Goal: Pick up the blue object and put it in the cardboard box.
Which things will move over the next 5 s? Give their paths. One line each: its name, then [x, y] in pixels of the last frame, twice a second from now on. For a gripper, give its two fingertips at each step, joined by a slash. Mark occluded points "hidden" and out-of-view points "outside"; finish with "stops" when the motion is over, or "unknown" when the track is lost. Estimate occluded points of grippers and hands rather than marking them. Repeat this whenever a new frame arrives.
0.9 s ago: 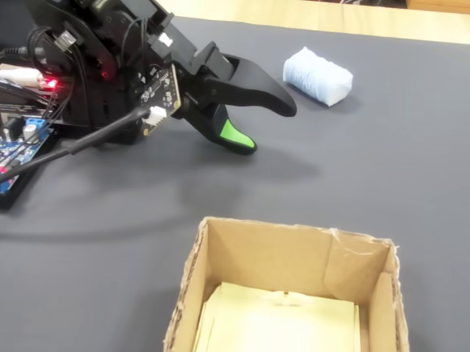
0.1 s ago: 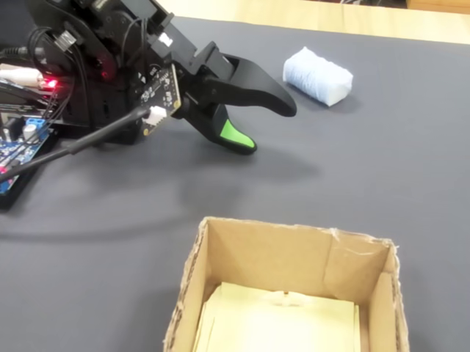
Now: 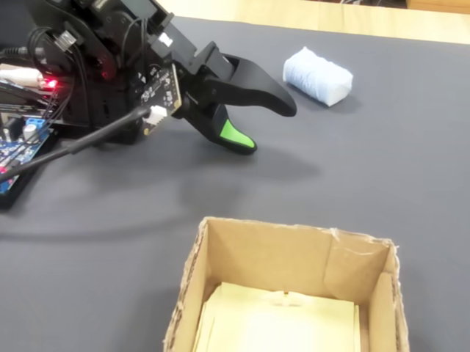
light blue yarn spool: [317, 77] [317, 77] [317, 77] [317, 77] [317, 77] [318, 77] [319, 78] [320, 78] [323, 63] [325, 68] [327, 81]
black gripper with green pads: [254, 149]/[294, 112] [256, 141]/[295, 99] [257, 131]/[292, 83] [251, 114]/[282, 65] [246, 99]/[284, 55] [258, 94]/[296, 58] [275, 93]/[309, 64] [292, 91]/[323, 70] [297, 76]/[332, 47] [304, 81]/[342, 47] [309, 91]/[348, 56]

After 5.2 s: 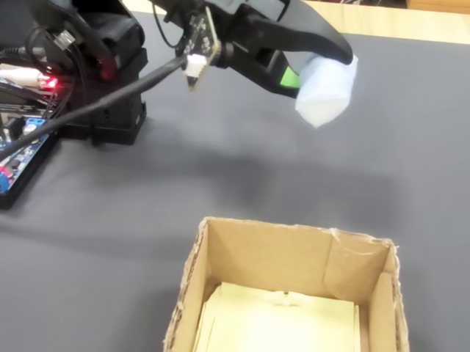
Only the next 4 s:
light blue yarn spool: [327, 87] [325, 97] [317, 192] [309, 288] [306, 329] [306, 327] stops
black gripper with green pads: [311, 95]/[350, 59] [312, 111]/[355, 73] [311, 156]/[347, 124] [310, 201]/[340, 175] [344, 168]/[386, 117] [308, 142]/[349, 97] [275, 125]/[314, 86] [256, 140]/[295, 104] [256, 140]/[295, 104]

